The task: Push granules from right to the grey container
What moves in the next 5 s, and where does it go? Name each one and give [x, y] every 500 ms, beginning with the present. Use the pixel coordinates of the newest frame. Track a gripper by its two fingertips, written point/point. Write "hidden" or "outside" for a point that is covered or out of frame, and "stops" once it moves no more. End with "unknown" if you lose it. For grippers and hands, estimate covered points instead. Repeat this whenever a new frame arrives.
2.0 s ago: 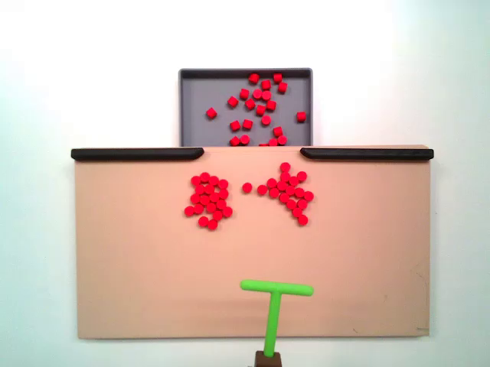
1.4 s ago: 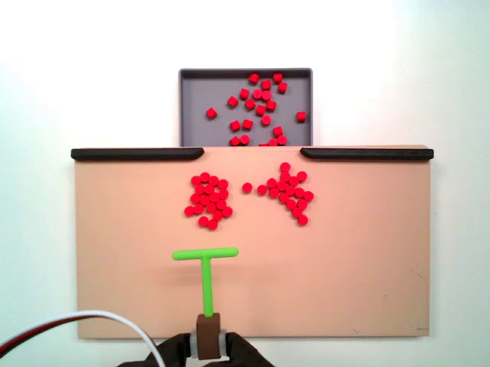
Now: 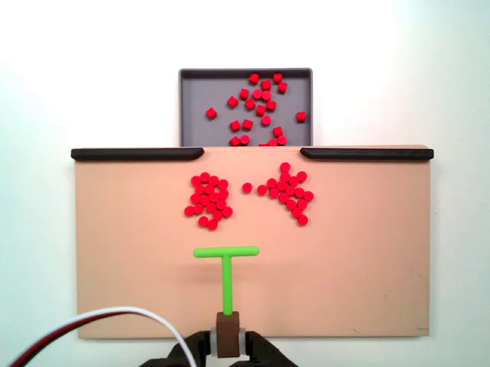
green T-shaped pusher with brown handle: [227, 298] [256, 299] [308, 299] [375, 297] [407, 267] [398, 238] [389, 220] [379, 215] [374, 211] [368, 207] [362, 204]
gripper: [212, 335]/[245, 335] [246, 337]/[278, 334] [311, 335]/[338, 323] [396, 329]/[414, 306] [434, 297]/[449, 269] [425, 266]/[439, 239] [417, 246]/[429, 220] [406, 239]/[417, 214] [400, 235]/[411, 209] [394, 231]/[405, 205] [388, 226]/[399, 201]

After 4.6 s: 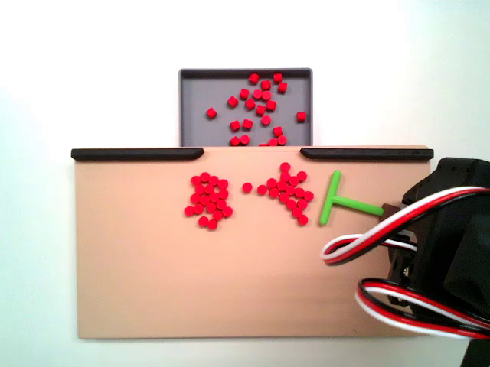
green T-shaped pusher with brown handle: [366, 207] [361, 203] [356, 198] [350, 195] [341, 194] [335, 193] [332, 191] [328, 190] [324, 186] [321, 182] [319, 178]
cluster of red granules: [287, 192] [287, 192] [287, 192] [285, 192] [282, 191] [279, 191] [276, 190] [273, 190] [270, 188] [267, 187] [266, 184]
gripper: [392, 230]/[403, 205] [387, 225]/[398, 200] [382, 221]/[393, 195] [376, 217]/[386, 191] [368, 215]/[377, 190] [361, 214]/[370, 188] [358, 213]/[367, 187] [354, 212]/[364, 186] [347, 209]/[360, 184] [342, 207]/[357, 183] [338, 206]/[354, 182]

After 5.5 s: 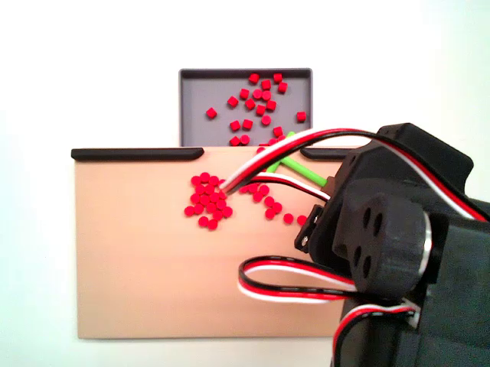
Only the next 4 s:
green T-shaped pusher with brown handle: [312, 174] [305, 170] [298, 165] [296, 159] [283, 177] [259, 262] [247, 317] stops
gripper: [330, 203]/[347, 180] [321, 200]/[340, 179] [312, 197]/[332, 177] [305, 195]/[328, 177] [275, 220]/[307, 212] [239, 299]/[275, 301] [227, 352]/[262, 354] stops

